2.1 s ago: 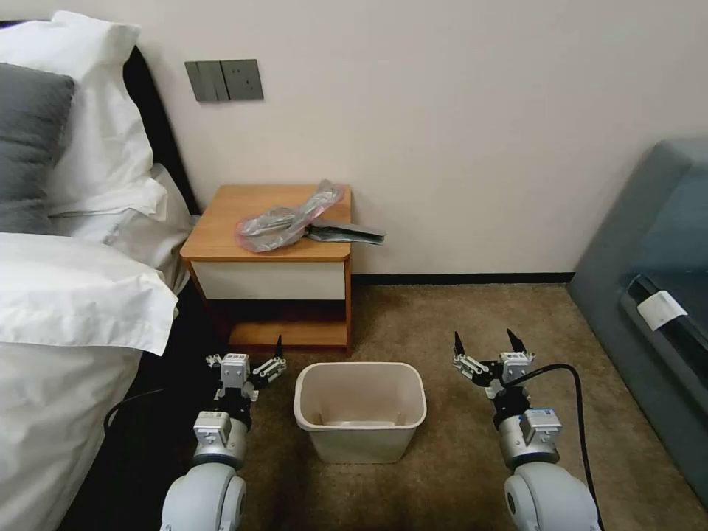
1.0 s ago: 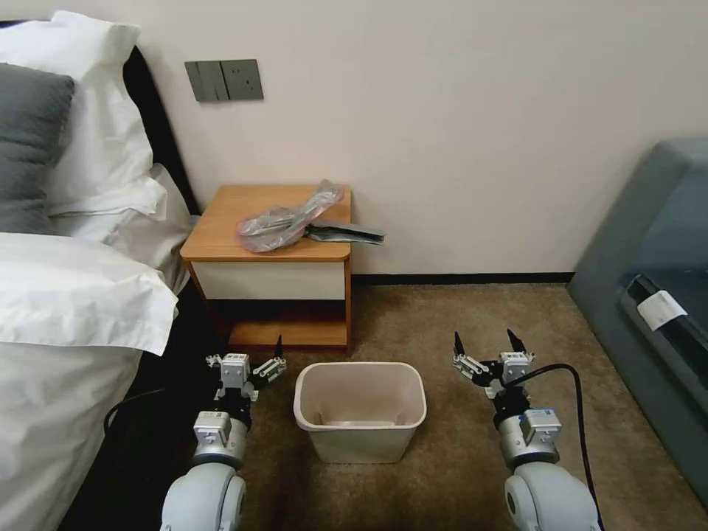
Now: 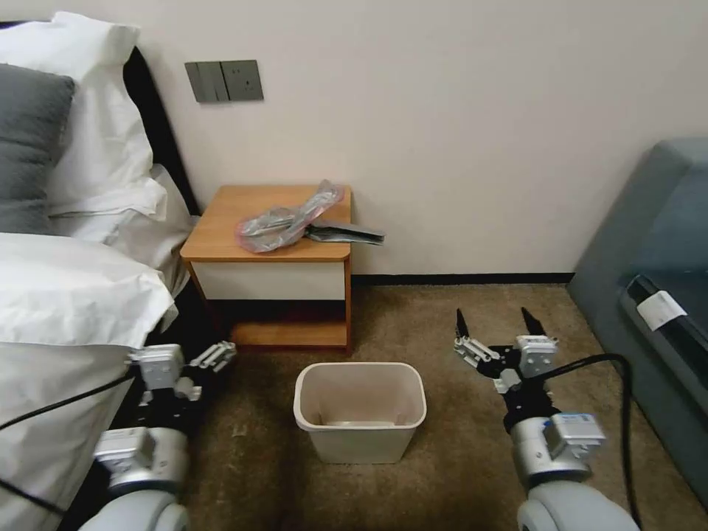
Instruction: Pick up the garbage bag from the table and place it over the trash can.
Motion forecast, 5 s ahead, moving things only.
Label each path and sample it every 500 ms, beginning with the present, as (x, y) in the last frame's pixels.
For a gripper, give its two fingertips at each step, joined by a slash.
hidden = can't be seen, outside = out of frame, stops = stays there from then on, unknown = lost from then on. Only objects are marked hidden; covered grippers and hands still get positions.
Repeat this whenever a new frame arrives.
gray garbage bag with pink rim: (297, 223) (297, 223) (297, 223) (297, 223) (297, 223) (297, 223) (297, 223) (297, 225) (289, 256) (288, 309) (279, 345)
robot's left gripper: (161, 320)/(226, 314) (142, 315)/(214, 310) (146, 315)/(217, 311) (144, 322)/(213, 317) (139, 329)/(208, 323) (139, 333)/(208, 326) (138, 333)/(208, 327) (140, 334)/(209, 327) (145, 328)/(214, 323) (147, 324)/(216, 321) (149, 316)/(218, 315)
robot's right gripper: (523, 312)/(460, 312) (501, 311)/(444, 308) (466, 300)/(424, 289) (411, 293)/(402, 266) (389, 268)/(390, 231) (385, 252)/(384, 216) (372, 249)/(370, 222) (371, 239)/(370, 232) (369, 237)/(369, 237) (356, 278)/(356, 278) (317, 302)/(317, 302)

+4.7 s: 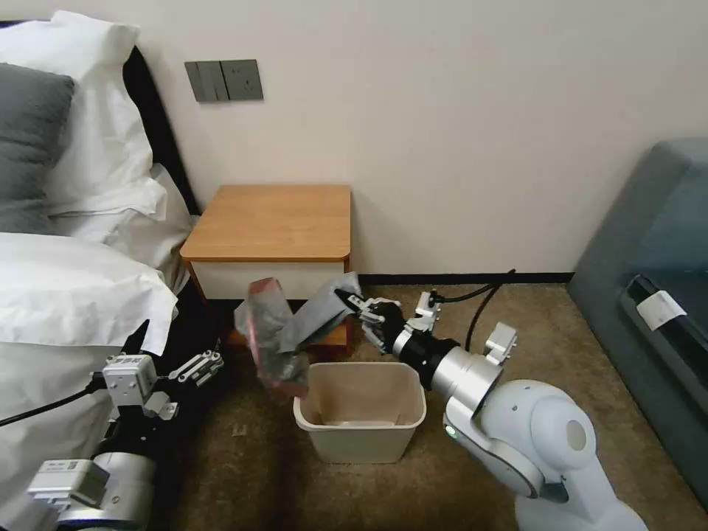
gray garbage bag with pink rim: (291, 331) (271, 355) (297, 378) (309, 388) (310, 386) (312, 386) (313, 387) (319, 389) stops
robot's left gripper: (148, 321)/(218, 319) (147, 314)/(216, 312) (147, 312)/(216, 310) (150, 301)/(219, 300) (156, 298)/(222, 297) (159, 301)/(225, 299) (159, 303)/(224, 300) (170, 309)/(232, 308) (229, 305)/(283, 311) (284, 322)/(334, 334) (270, 363)/(317, 373)
robot's right gripper: (336, 295)/(336, 295) (319, 314)/(319, 314) (369, 349)/(369, 349) (390, 375)/(390, 374) (394, 389)/(394, 389) (400, 393)/(390, 382) (417, 398)/(389, 370) (431, 381)/(399, 348) (434, 372)/(401, 340) (435, 375)/(402, 344) (431, 377)/(399, 345)

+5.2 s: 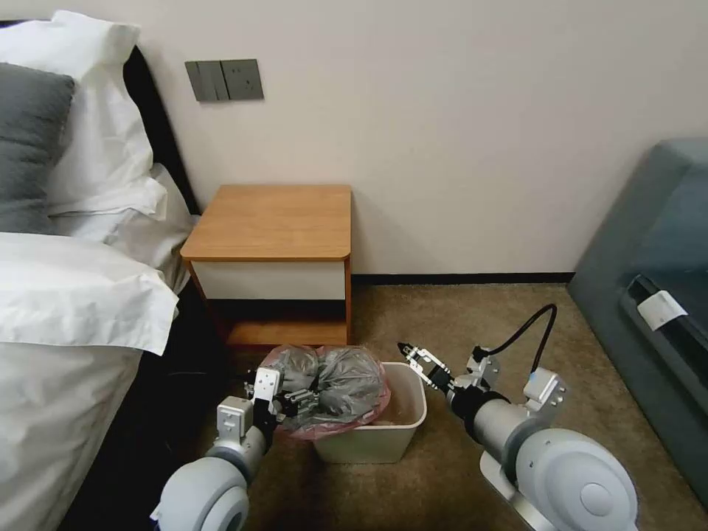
gray garbage bag with pink rim: (326, 390) (329, 390) (330, 390) (331, 389) (329, 389) (329, 389) (332, 388) (336, 388) (332, 388) (316, 348) (310, 336)
beige plastic trash can: (360, 410) (360, 410) (360, 410) (360, 410) (360, 410) (360, 410) (360, 410) (360, 410) (358, 409) (343, 359) (338, 348)
robot's left gripper: (272, 366)/(318, 375) (278, 373)/(324, 379) (266, 371)/(312, 376) (278, 376)/(323, 382) (273, 380)/(319, 381) (263, 377)/(309, 376) (271, 384)/(314, 385) (294, 386)/(315, 387) (301, 383)/(305, 383) (284, 337)/(288, 337) (274, 319)/(278, 319)
robot's right gripper: (433, 378)/(401, 346) (436, 379)/(404, 346) (433, 380)/(401, 348) (434, 381)/(401, 350) (435, 384)/(402, 352) (433, 387)/(401, 355) (435, 388)/(402, 356) (434, 389)/(401, 357) (437, 386)/(403, 355) (410, 354)/(370, 338) (378, 335)/(333, 339)

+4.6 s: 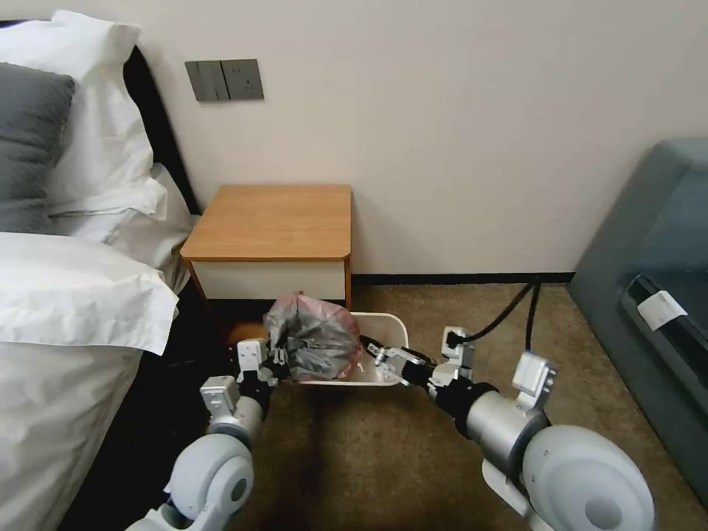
gray garbage bag with pink rim: (313, 340) (309, 335) (305, 332) (304, 331) (302, 331) (304, 334) (310, 335) (313, 333) (315, 330) (312, 327) (308, 318)
beige plastic trash can: (340, 348) (338, 348) (337, 347) (337, 347) (334, 346) (333, 345) (327, 342) (320, 337) (316, 333) (313, 330) (309, 323)
robot's left gripper: (278, 328)/(282, 328) (275, 319)/(278, 319) (273, 320)/(277, 320) (273, 318)/(277, 318) (271, 318)/(275, 318) (269, 319)/(273, 319) (265, 321)/(269, 321) (259, 318)/(263, 317) (253, 315)/(257, 314) (252, 313)/(256, 313) (247, 304)/(251, 303)
robot's right gripper: (401, 346)/(360, 338) (374, 335)/(329, 340) (368, 337)/(326, 338) (360, 336)/(325, 336) (349, 334)/(336, 333) (349, 334)/(349, 334) (367, 328)/(367, 328) (384, 324)/(384, 324) (396, 322)/(396, 322) (397, 320)/(385, 320) (418, 302)/(382, 305)

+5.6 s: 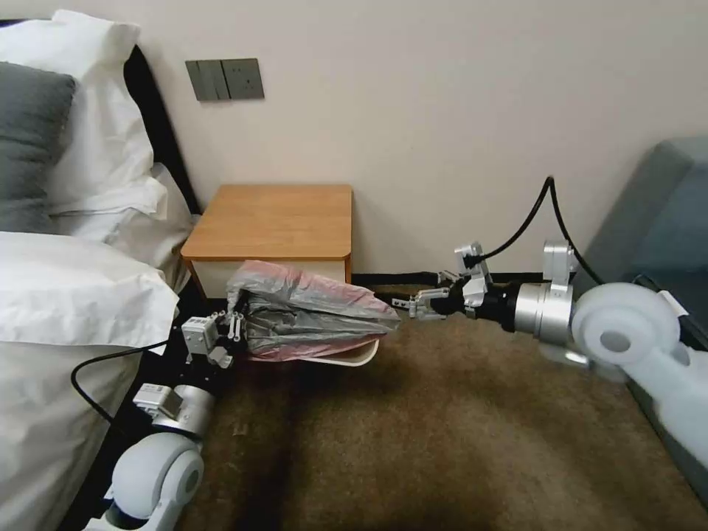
gray garbage bag with pink rim: (305, 314) (309, 319) (315, 336) (317, 338) (319, 339) (320, 339) (321, 333) (331, 328) (332, 328) (329, 328) (326, 326)
beige plastic trash can: (309, 321) (312, 327) (319, 344) (321, 346) (322, 346) (323, 344) (323, 344) (327, 345) (330, 344) (329, 341) (327, 336)
robot's left gripper: (241, 287)/(246, 287) (248, 294)/(252, 294) (251, 306)/(255, 307) (254, 306)/(258, 307) (254, 306)/(259, 307) (255, 305)/(259, 305) stops
robot's right gripper: (407, 277)/(379, 294) (394, 281)/(368, 297) (388, 299)/(364, 321) (383, 312)/(362, 331) (370, 316)/(357, 328) (366, 323)/(358, 330) (364, 316)/(364, 316) (379, 286)/(379, 286) (380, 291)/(380, 291) (387, 298)/(387, 298) (401, 281)/(390, 286)

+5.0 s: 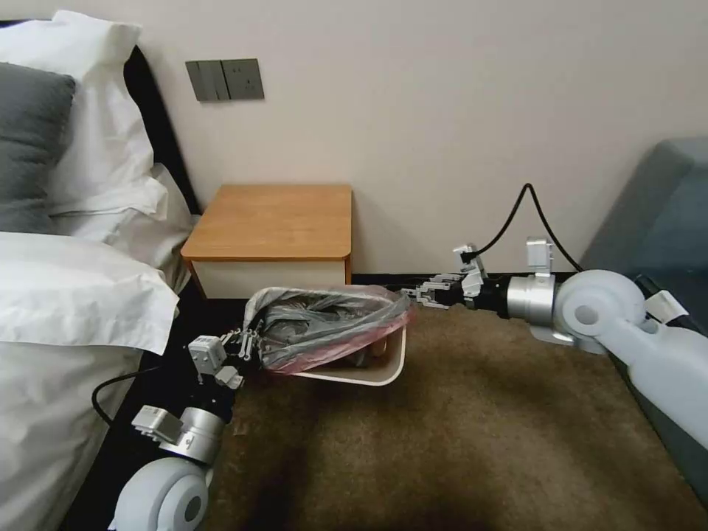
gray garbage bag with pink rim: (326, 326) (320, 320) (315, 314) (319, 312) (323, 310) stops
beige plastic trash can: (327, 336) (322, 330) (317, 322) (320, 320) (324, 317) stops
robot's left gripper: (260, 304)/(264, 304) (251, 300)/(255, 300) (250, 294)/(253, 294) (254, 292)/(258, 291) (257, 289)/(261, 289) stops
robot's right gripper: (401, 281)/(390, 286) (423, 267)/(395, 275) (363, 334)/(330, 309) (360, 338)/(328, 303) (361, 337)/(326, 308) (344, 336)/(315, 315) (327, 333)/(318, 327) (329, 331)/(329, 331) (332, 343)/(332, 342) (361, 342)/(344, 330) (363, 337)/(329, 315)

